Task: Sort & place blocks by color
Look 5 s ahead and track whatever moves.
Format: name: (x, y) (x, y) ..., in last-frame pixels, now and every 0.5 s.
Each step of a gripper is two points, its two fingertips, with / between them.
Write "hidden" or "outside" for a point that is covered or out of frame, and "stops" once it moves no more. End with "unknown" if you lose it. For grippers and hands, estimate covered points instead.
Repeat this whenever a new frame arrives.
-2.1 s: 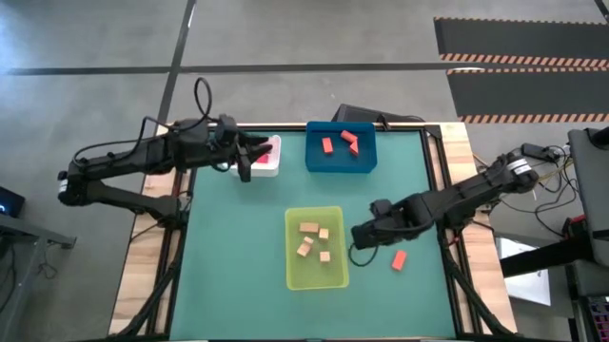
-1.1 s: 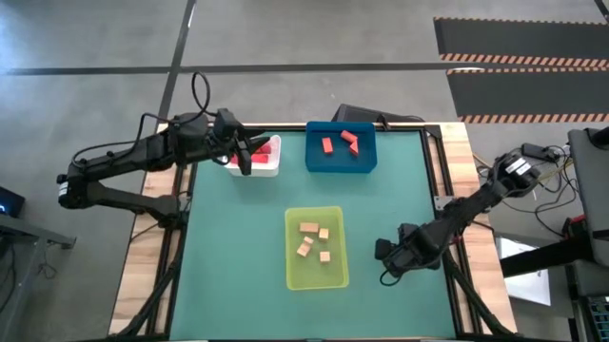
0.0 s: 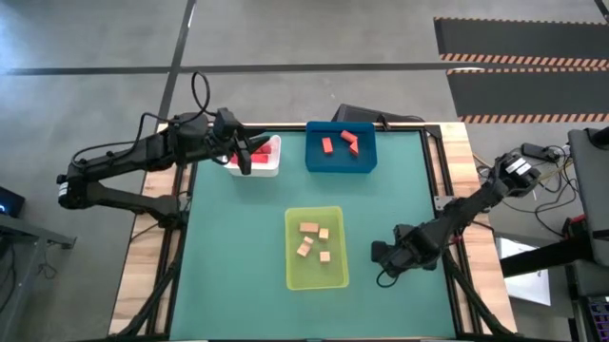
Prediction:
orange rectangular block: hidden (368, 219) (354, 162) (345, 149) (342, 146) (341, 145) (341, 145) (341, 145) hidden hidden (341, 145)
robot's left gripper: (266, 130)/(269, 136) (263, 127)/(266, 133) (248, 90)/(253, 98) (240, 74)/(245, 81) (239, 74)/(245, 81) (239, 74)/(245, 80) (239, 76)/(245, 82) (245, 114)/(249, 121) (235, 160)/(235, 167) (226, 170)/(225, 174) (228, 176)/(228, 176)
robot's right gripper: (388, 269)/(395, 270) (360, 222)/(366, 222) (347, 158)/(352, 158) (336, 141)/(341, 140) (334, 143)/(339, 142) (332, 141)/(338, 140) (331, 138)/(340, 136) (319, 133)/(326, 130) (288, 172)/(291, 164) (285, 177)/(289, 168) (312, 184)/(313, 173)

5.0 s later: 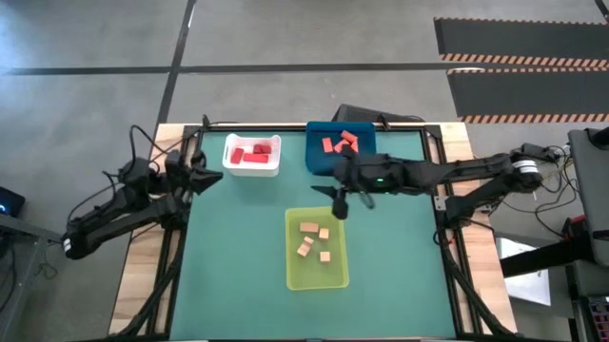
robot's left gripper: (228, 176)/(228, 176) (232, 168)/(232, 168) (236, 163)/(236, 163) (232, 170)/(232, 170) (231, 180)/(231, 180) (226, 186)/(226, 186) (228, 204)/(228, 204) (236, 210)/(236, 210) stops
robot's right gripper: (312, 184)/(313, 173) (352, 168)/(354, 158) (378, 165)/(380, 155) (390, 161)/(393, 151) (400, 166)/(402, 157) (399, 172)/(400, 165) (391, 177)/(392, 171) stops

